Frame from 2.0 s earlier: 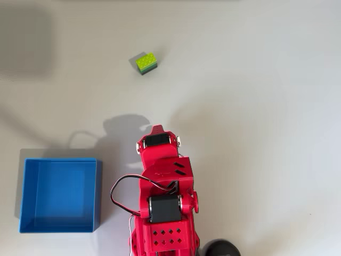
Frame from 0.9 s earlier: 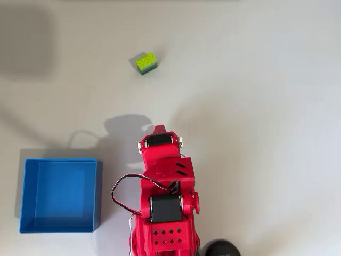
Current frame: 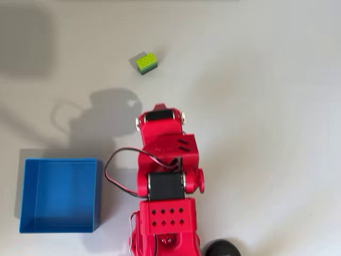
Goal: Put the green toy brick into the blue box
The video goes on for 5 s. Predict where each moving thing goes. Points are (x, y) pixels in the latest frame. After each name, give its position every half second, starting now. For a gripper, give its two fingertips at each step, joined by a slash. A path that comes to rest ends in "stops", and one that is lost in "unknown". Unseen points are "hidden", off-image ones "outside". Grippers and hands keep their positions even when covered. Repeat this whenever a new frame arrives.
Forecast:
red robot gripper: (160, 104)/(160, 110) (157, 87)/(159, 98) (155, 62)/(160, 86) (151, 54)/(156, 80) (146, 52)/(152, 76) (144, 54)/(149, 72) (144, 56)/(149, 70) (142, 56)/(147, 69) (129, 54)/(134, 68) (105, 68)/(112, 82) (72, 113)/(80, 126)

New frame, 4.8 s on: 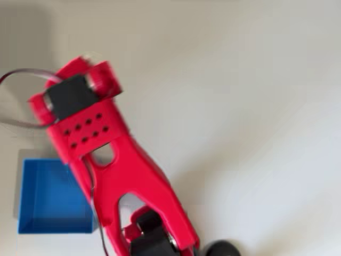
green toy brick: hidden hidden hidden (60, 186) (68, 186) hidden hidden hidden (71, 191) stops
red robot gripper: (81, 92)/(90, 106) (58, 145)/(67, 158) (47, 179)/(57, 190) (55, 181)/(66, 191) (60, 183)/(73, 188) (56, 191)/(75, 186) (49, 192)/(72, 183) (69, 129)/(88, 134) (112, 86)/(122, 99) (150, 92)/(153, 105) (154, 116)/(156, 125)

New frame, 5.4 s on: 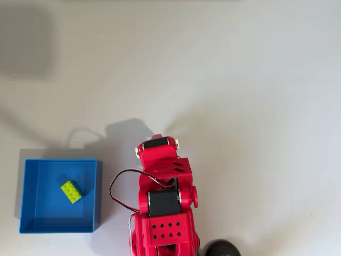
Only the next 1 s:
red robot gripper: (157, 134)/(158, 141) (157, 129)/(158, 136) (157, 127)/(158, 134)

